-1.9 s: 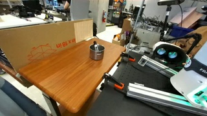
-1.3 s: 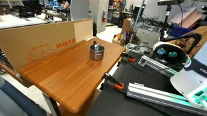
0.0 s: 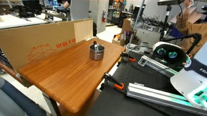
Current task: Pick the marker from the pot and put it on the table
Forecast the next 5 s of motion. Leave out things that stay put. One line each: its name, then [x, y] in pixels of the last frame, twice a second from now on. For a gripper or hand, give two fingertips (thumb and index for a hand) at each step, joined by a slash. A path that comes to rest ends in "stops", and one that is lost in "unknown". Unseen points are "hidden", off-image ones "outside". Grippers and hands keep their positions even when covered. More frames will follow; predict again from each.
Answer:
human hand: [190, 1]/[186, 0] [182, 4]/[178, 4] [177, 12]/[173, 12] [170, 17]/[166, 17] [166, 22]/[161, 22] [172, 18]/[168, 19] [179, 12]/[175, 12] [174, 16]/[170, 17] [172, 18]/[168, 18] [170, 19]/[166, 20] [169, 21]/[165, 21]
gripper: outside outside outside [115, 18]/[103, 18] [114, 31]/[102, 33] [113, 33]/[102, 35] [113, 33]/[101, 35] [112, 34]/[100, 35] [107, 38]/[95, 39] [103, 41]/[90, 42] [101, 43]/[90, 44]

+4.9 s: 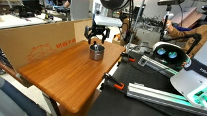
white marker with black cap: [97, 49] [97, 49] [97, 48] [96, 47] [93, 44] [83, 35] [76, 37] [74, 49] [72, 66] [71, 69] [70, 71]
human hand: [169, 21]/[165, 21] [169, 21]/[165, 21] [171, 19]/[166, 20] [172, 18]/[168, 18] [173, 12]/[169, 13] [174, 7]/[170, 8] [173, 9]/[169, 9] [170, 12]/[166, 13] [168, 16]/[162, 16] stops
gripper: [102, 43]/[90, 44] [99, 44]/[93, 44] [97, 43]/[95, 43] [96, 42]/[94, 42] [93, 39]/[91, 39] [83, 28]/[80, 27] [76, 27]/[72, 26] [74, 40]/[70, 40] [71, 60]/[67, 61] [71, 64]/[67, 64] [74, 62]/[63, 64]

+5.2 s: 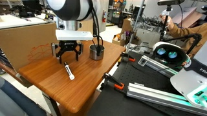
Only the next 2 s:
human hand: [167, 16]/[161, 16] [168, 12]/[163, 12] [175, 7]/[169, 8] outside outside
gripper: [76, 60]/[62, 63] [76, 58]/[59, 60] [67, 48]/[47, 48] [63, 39]/[42, 37] [63, 39]/[42, 37]

